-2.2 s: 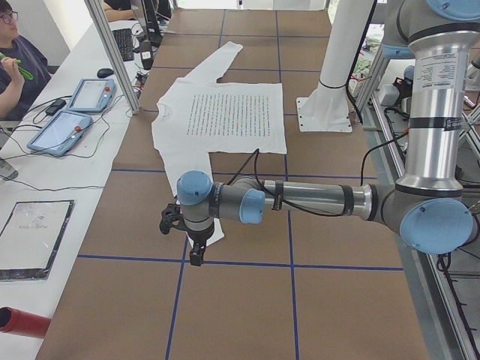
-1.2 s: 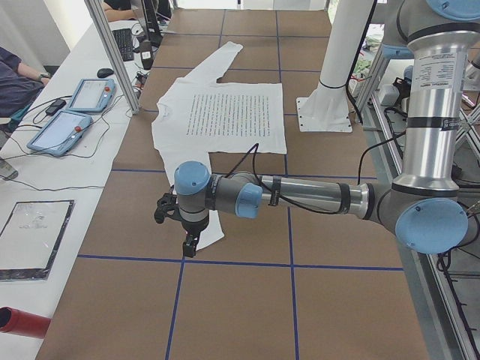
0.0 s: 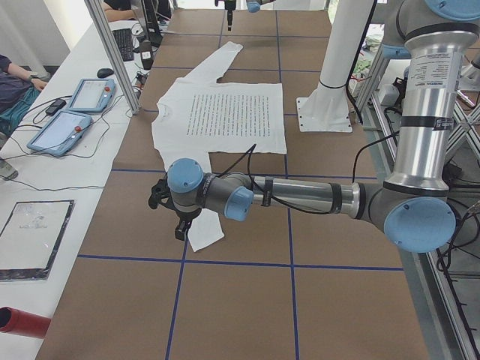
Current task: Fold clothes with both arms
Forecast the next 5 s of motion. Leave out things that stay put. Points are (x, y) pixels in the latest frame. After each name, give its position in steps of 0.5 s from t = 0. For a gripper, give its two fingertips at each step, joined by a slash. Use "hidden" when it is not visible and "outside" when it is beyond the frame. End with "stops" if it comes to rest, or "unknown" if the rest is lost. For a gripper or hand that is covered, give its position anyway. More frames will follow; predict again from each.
robot's right gripper: (230, 32)/(230, 26) (232, 43)/(231, 37) (233, 45)/(234, 39) (234, 46)/(234, 40) (233, 47)/(233, 42) (233, 47)/(233, 45) (230, 45)/(230, 45) (218, 45)/(218, 45) (207, 54)/(207, 54) (199, 64)/(199, 64) (201, 81)/(201, 81)

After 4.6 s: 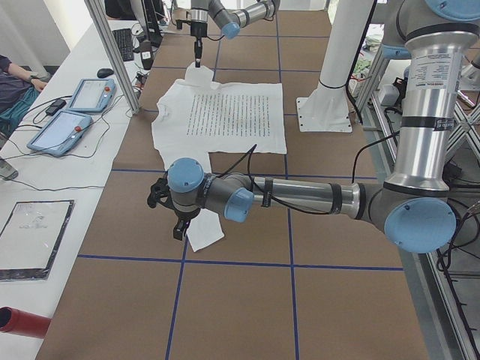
robot's left gripper: (183, 234)/(194, 210) (183, 235)/(194, 211) (184, 237)/(194, 213) (182, 238)/(192, 214) (181, 238)/(191, 214) (174, 249)/(183, 224) (189, 247)/(192, 224) (202, 249)/(204, 228) (206, 253)/(208, 232) (208, 256)/(210, 235) (208, 254)/(210, 235)
robot's right gripper: (198, 68)/(198, 68) (202, 85)/(202, 85) (204, 106)/(204, 106) (209, 126)/(209, 125) (213, 133)/(211, 126) (211, 114)/(212, 105) (209, 80)/(210, 71) (210, 54)/(209, 46) (210, 43)/(210, 36) stops

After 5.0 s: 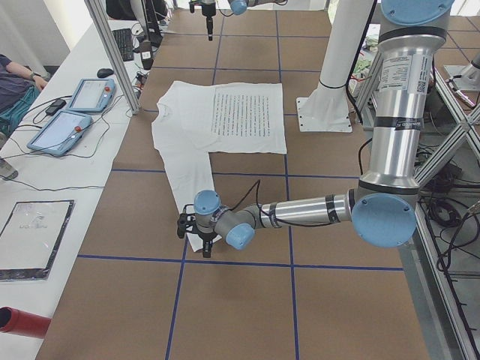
white long-sleeved shirt: (211, 133) (211, 133) (211, 133) (211, 133) (212, 131) (213, 128) (214, 123) (216, 117) stops
robot's left gripper: (208, 254)/(210, 236) (208, 253)/(210, 236) (208, 249)/(210, 237) (208, 239)/(208, 237) (205, 222)/(205, 222) (195, 177)/(195, 177) (189, 115)/(189, 114) (194, 68)/(194, 67) (196, 62)/(195, 61) (200, 62)/(200, 61) (206, 69)/(206, 69)
robot's right gripper: (211, 41)/(211, 35) (212, 41)/(211, 35) (212, 41)/(211, 35) (212, 41)/(211, 34) (213, 39)/(213, 33) (218, 37)/(218, 30) (225, 35)/(224, 28) stops

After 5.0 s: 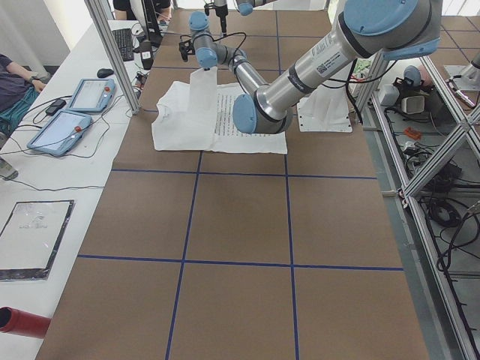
robot's left gripper: (207, 70)/(206, 69) (215, 75)/(215, 74) (218, 81)/(215, 68) (219, 93)/(217, 78) (228, 110)/(228, 96) (237, 120)/(239, 106) (242, 123)/(244, 108) stops
robot's right gripper: (226, 38)/(226, 31) (226, 39)/(225, 32) (225, 39)/(225, 32) (224, 43)/(224, 37) (234, 50)/(234, 44) (252, 65)/(252, 57) (269, 79)/(268, 71) (277, 85)/(276, 77) (280, 88)/(278, 80) (281, 88)/(280, 82) (281, 86)/(281, 85)

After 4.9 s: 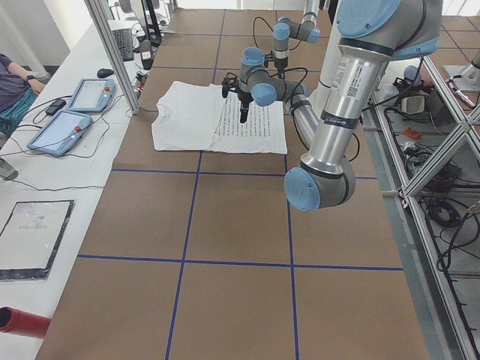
robot's left gripper: (242, 123)/(244, 107) (242, 124)/(244, 109) (253, 135)/(252, 120) (277, 151)/(273, 136) (284, 156)/(280, 142) (287, 157)/(284, 144) (288, 155)/(285, 144) (287, 156)/(284, 146) (286, 156)/(284, 148) (286, 152)/(284, 147) (284, 145)/(284, 145)
robot's right gripper: (281, 87)/(281, 85) (281, 84)/(281, 84) (279, 82)/(279, 82) (278, 81)/(278, 81) (278, 80)/(278, 80) stops

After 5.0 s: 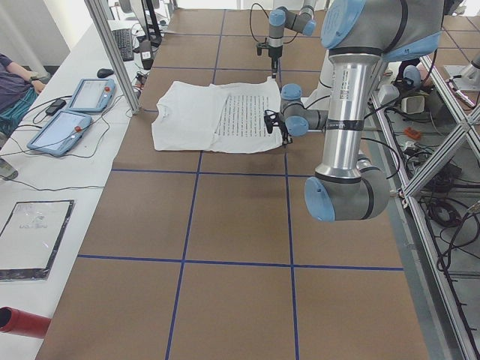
white long-sleeved shirt: (219, 117) (221, 114) (233, 112) (246, 110) (241, 113) (233, 114) (228, 113) (223, 113) (221, 113) stops
robot's left gripper: (284, 144)/(284, 144) (288, 133)/(288, 133) (303, 122)/(303, 121) (319, 113)/(319, 113) (296, 108)/(296, 107) (267, 111)/(267, 111) (237, 114)/(237, 114) (218, 122)/(218, 121) (210, 130)/(210, 130) (200, 136)/(200, 136) (194, 141)/(194, 141)
robot's right gripper: (274, 78)/(274, 78) (277, 69)/(277, 68) (292, 54)/(291, 54) (296, 47)/(296, 46) (279, 51)/(279, 51) (256, 47)/(256, 47) (234, 50)/(235, 50) (213, 53)/(213, 53) (202, 61)/(202, 60) (202, 64)/(202, 64) (204, 68)/(204, 68)

